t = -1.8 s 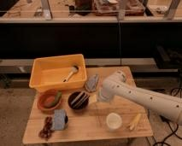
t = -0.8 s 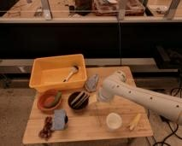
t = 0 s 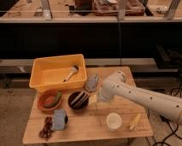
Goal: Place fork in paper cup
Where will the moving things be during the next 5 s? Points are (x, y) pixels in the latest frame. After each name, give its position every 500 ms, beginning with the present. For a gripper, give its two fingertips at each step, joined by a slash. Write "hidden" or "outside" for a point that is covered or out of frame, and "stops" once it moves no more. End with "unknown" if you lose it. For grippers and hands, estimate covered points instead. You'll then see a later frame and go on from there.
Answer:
metal fork: (97, 113) (97, 113) (97, 113) (97, 113) (97, 113) (96, 113) (95, 113) (98, 112) (101, 111) (102, 111) (103, 110)
robot's right gripper: (107, 103)/(89, 104) (107, 103)/(89, 103) (104, 106)/(87, 108) (103, 108)/(86, 111) (103, 112)/(86, 114) (99, 113)/(89, 114) (98, 113)/(90, 114) (97, 112)/(93, 112) (104, 108)/(101, 108) (107, 107)/(103, 106) (107, 106)/(99, 106)

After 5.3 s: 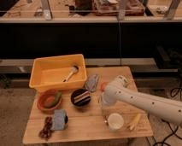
metal fork: (103, 110) (103, 110) (102, 111) (99, 112) (98, 112) (99, 112) (100, 112) (100, 111) (102, 108) (104, 101) (106, 92)
robot's right gripper: (108, 106)/(95, 107) (110, 106)/(92, 109) (108, 108)/(92, 111) (104, 109)/(95, 111) (104, 109)/(95, 111) (102, 109)/(96, 111) (100, 110)/(97, 111) (100, 110)/(97, 110) (102, 106)/(99, 107) (104, 100)/(101, 101) (108, 91)/(105, 92)

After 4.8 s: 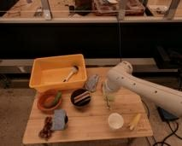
metal fork: (105, 95) (106, 89) (112, 91) (115, 98) (117, 104) (118, 109) (118, 112) (115, 115) (115, 117) (115, 118) (115, 119)
robot's right gripper: (107, 95)/(103, 95) (108, 88)/(104, 89) (112, 89)/(109, 90) (117, 95)/(113, 96) (119, 106)/(115, 107) (120, 110)/(116, 111) (120, 111)/(116, 111) (117, 113)/(113, 113) (116, 114)/(112, 114) (117, 115)/(111, 116) (123, 115)/(106, 119)

